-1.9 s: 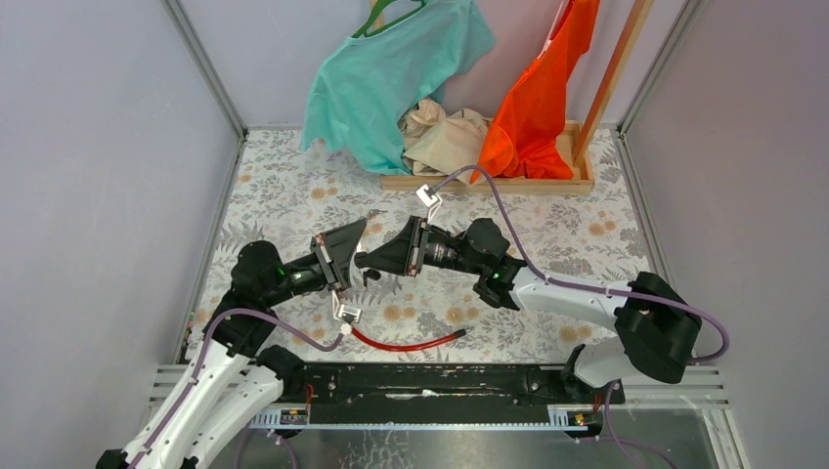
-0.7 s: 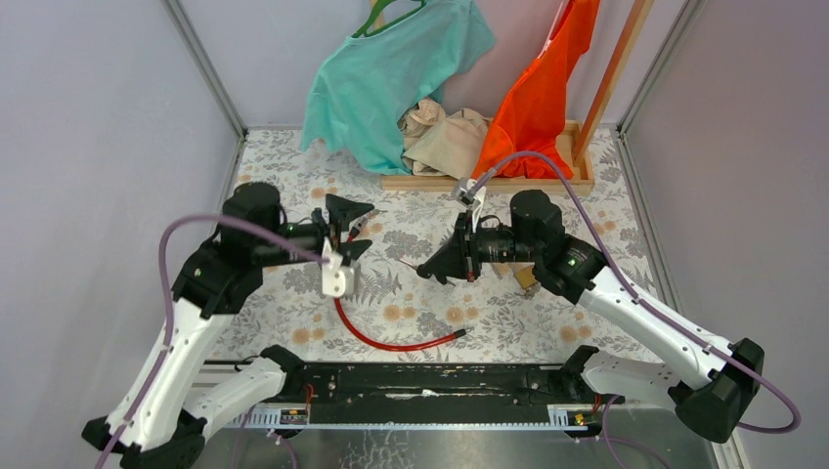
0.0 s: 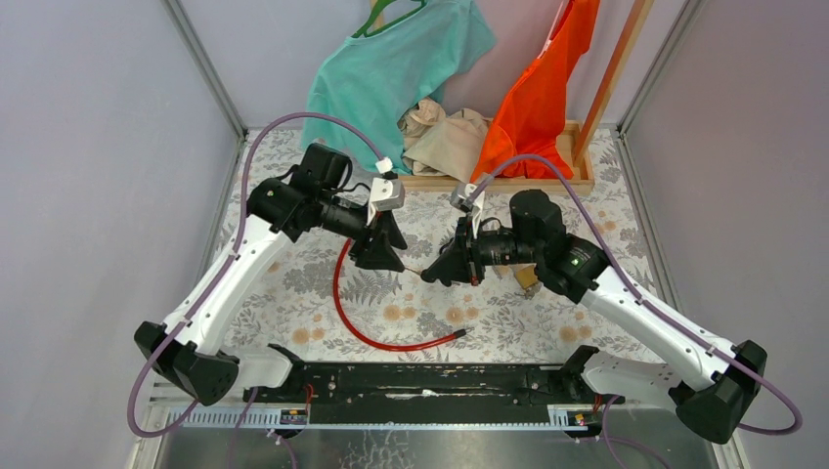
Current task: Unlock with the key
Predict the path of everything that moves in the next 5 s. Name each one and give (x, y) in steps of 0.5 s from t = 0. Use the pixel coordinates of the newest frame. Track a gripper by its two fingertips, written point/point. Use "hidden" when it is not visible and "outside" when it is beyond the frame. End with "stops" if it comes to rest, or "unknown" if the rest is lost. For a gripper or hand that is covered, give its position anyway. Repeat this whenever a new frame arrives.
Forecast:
black-headed keys on a ring: (425, 276) (426, 273) (419, 284) (418, 285) (420, 284) (428, 283) (462, 284) (507, 289) (515, 290) stops
robot's left gripper: (407, 248)/(406, 267) (409, 267)/(409, 269) (408, 273)/(408, 273) (408, 274)/(408, 274) (409, 274)/(409, 274) (409, 273)/(408, 273) (414, 249)/(419, 261) (437, 252)/(443, 260) (449, 255)/(449, 267) (448, 254)/(448, 266) (446, 257)/(446, 258)
robot's right gripper: (428, 271)/(428, 271) (426, 269)/(426, 269) (423, 273)/(426, 258) (421, 276)/(423, 265) (422, 274)/(423, 270) (423, 274)/(423, 274) (459, 269)/(459, 269) (507, 285)/(507, 285) (516, 282)/(516, 282) stops

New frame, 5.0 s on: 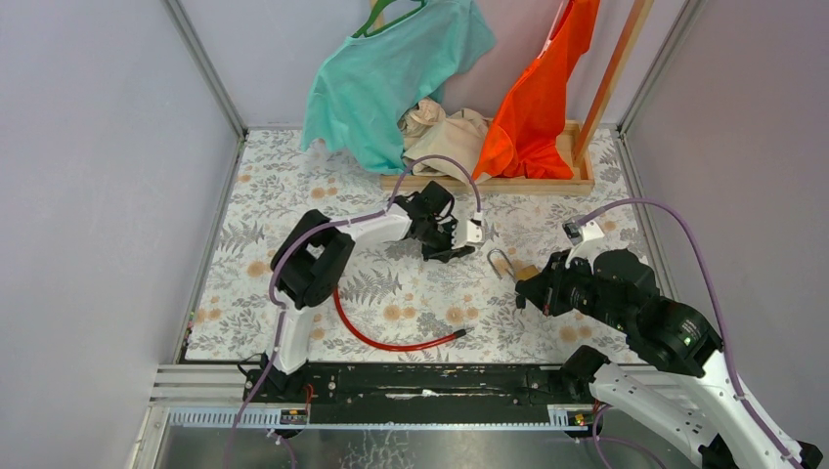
black padlock: (456, 250) (426, 264) (417, 279) (407, 293) (402, 302) (402, 309) (402, 309) (403, 300) (406, 290) (405, 263) (405, 236)
black-headed keys on a ring: (519, 293) (517, 291) (514, 292) (512, 292) (509, 293) (511, 292) (513, 289) (513, 288) (512, 288) (494, 283) (471, 279)
robot's left gripper: (445, 258)/(445, 258) (419, 270)/(419, 270) (400, 286)/(400, 286) (398, 305)/(398, 305) (401, 286)/(406, 307) (392, 293)/(388, 323) (398, 287)/(394, 313) (398, 291)/(395, 311) (396, 298)/(395, 308) (403, 234)/(405, 242) (414, 234)/(410, 244)
robot's right gripper: (519, 285)/(519, 285) (515, 283)/(515, 283) (511, 282)/(511, 282) (509, 283)/(509, 283) (508, 284)/(508, 284) (510, 282)/(510, 282) (511, 280)/(511, 280) (511, 279)/(511, 279) (511, 279)/(511, 279) (496, 272)/(496, 272) (468, 275)/(468, 275)

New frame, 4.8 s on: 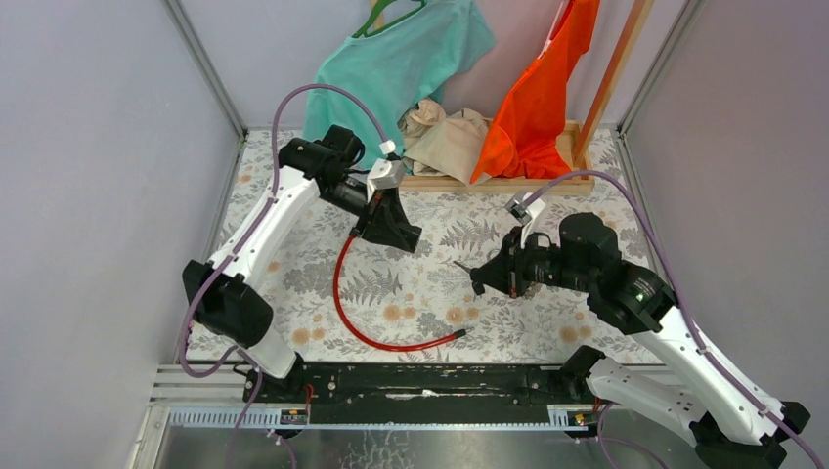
black padlock: (403, 234) (408, 240) (413, 255) (414, 255) (414, 254) (414, 249) (410, 256) (404, 263) (400, 270) (396, 277) (396, 276)
black-headed keys on a ring: (473, 277) (466, 284) (462, 284) (458, 279) (455, 274) (452, 268) (447, 271) (442, 278) (436, 286) (431, 292) (431, 292)
robot's left gripper: (412, 234)/(408, 243) (419, 242)/(414, 251) (423, 258)/(417, 266) (424, 260)/(418, 268) (425, 257)/(419, 265) (425, 250)/(421, 258) (421, 253)/(418, 262) (415, 266)/(412, 275) (411, 273)/(409, 281) (406, 280)/(405, 288) (405, 281)/(404, 288)
robot's right gripper: (474, 273)/(474, 273) (465, 278)/(465, 278) (461, 275)/(461, 275) (456, 273)/(456, 273) (452, 265)/(452, 265) (449, 258)/(449, 258) (443, 261)/(443, 261) (436, 273)/(436, 273) (431, 279)/(431, 279) (426, 286)/(426, 286) (424, 286)/(424, 286)

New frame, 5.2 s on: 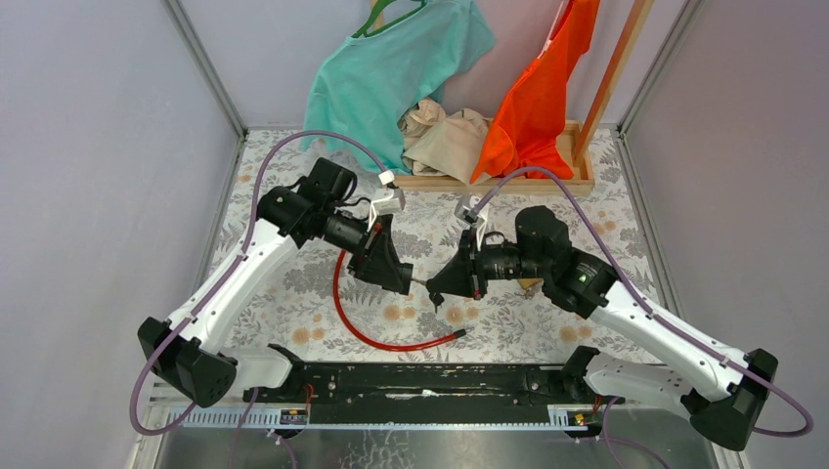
black padlock: (398, 275) (394, 283) (393, 294) (390, 299) (385, 303) (386, 295) (398, 288) (394, 276) (395, 278) (399, 285) (400, 291)
black-headed keys on a ring: (433, 291) (431, 296) (428, 303) (425, 307) (421, 312) (422, 308) (433, 303) stops
robot's left gripper: (408, 279)/(406, 287) (406, 285)/(404, 292) (404, 295)/(401, 305) (399, 299)/(396, 309) (393, 305)/(390, 314) (392, 294)/(390, 305) (404, 284)/(400, 296) (391, 274)/(390, 285) (405, 277)/(401, 289) (405, 285)/(401, 296) (406, 291)/(401, 302)
robot's right gripper: (427, 286)/(427, 286) (423, 289)/(423, 289) (423, 297)/(423, 297) (419, 300)/(419, 300) (414, 306)/(414, 306) (413, 300)/(413, 300) (428, 296)/(428, 296) (448, 299)/(448, 299) (434, 301)/(434, 301) stops

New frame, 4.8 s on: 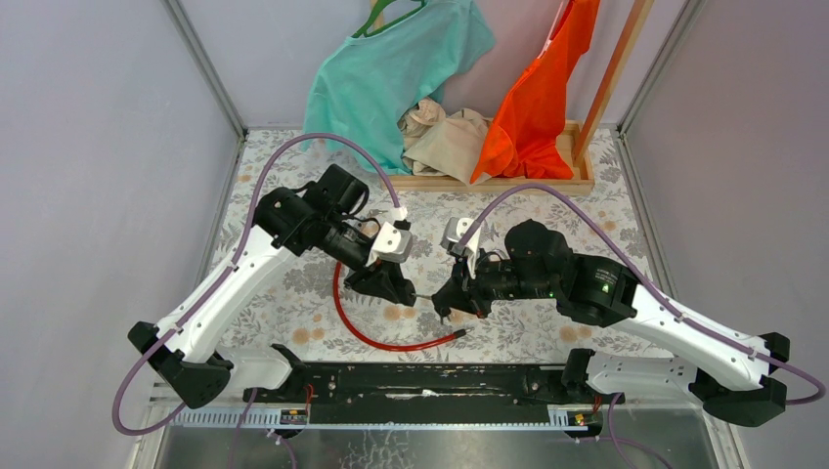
black padlock: (400, 290) (400, 293) (401, 293) (401, 294) (397, 293) (396, 283) (398, 274) (403, 274) (403, 279) stops
black-headed keys on a ring: (438, 306) (440, 306) (438, 306) (437, 307) (426, 306) (418, 297) (423, 288) (427, 281) (431, 286) (419, 288) (421, 286)
robot's left gripper: (406, 289)/(401, 300) (407, 292)/(402, 303) (405, 293)/(400, 304) (407, 293)/(402, 304) (405, 292)/(400, 303) (401, 278)/(398, 290) (407, 270)/(405, 283) (414, 271)/(413, 281) (413, 276)/(412, 284) (402, 264)/(399, 290) (387, 298)/(385, 317)
robot's right gripper: (435, 298)/(435, 298) (434, 297)/(434, 297) (432, 298)/(432, 298) (431, 300)/(431, 300) (416, 296)/(416, 296) (412, 282)/(412, 282) (416, 283)/(425, 264) (416, 281)/(423, 261) (410, 267)/(411, 265) (413, 269)/(416, 266) (414, 273)/(417, 270)

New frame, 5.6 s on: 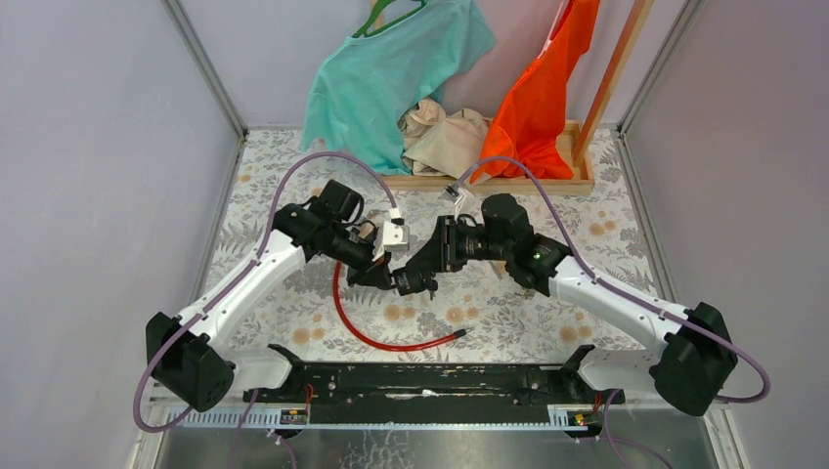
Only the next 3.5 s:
black padlock: (400, 280) (416, 257) (421, 258) (414, 270) stops
black-headed keys on a ring: (425, 284) (430, 272) (433, 266) (431, 281) (430, 299) stops
robot's left gripper: (392, 285)/(392, 286) (390, 252)/(390, 253) (394, 254)/(393, 256) (390, 263)/(386, 277) (382, 250)/(382, 266) (335, 204)/(355, 235) (301, 237)/(331, 249) (306, 235)/(336, 242)
robot's right gripper: (409, 263)/(413, 262) (414, 249)/(417, 252) (418, 252)/(421, 256) (426, 245)/(426, 245) (430, 251)/(433, 253) (453, 233)/(480, 238) (547, 255)/(584, 266) (568, 248)/(603, 264)

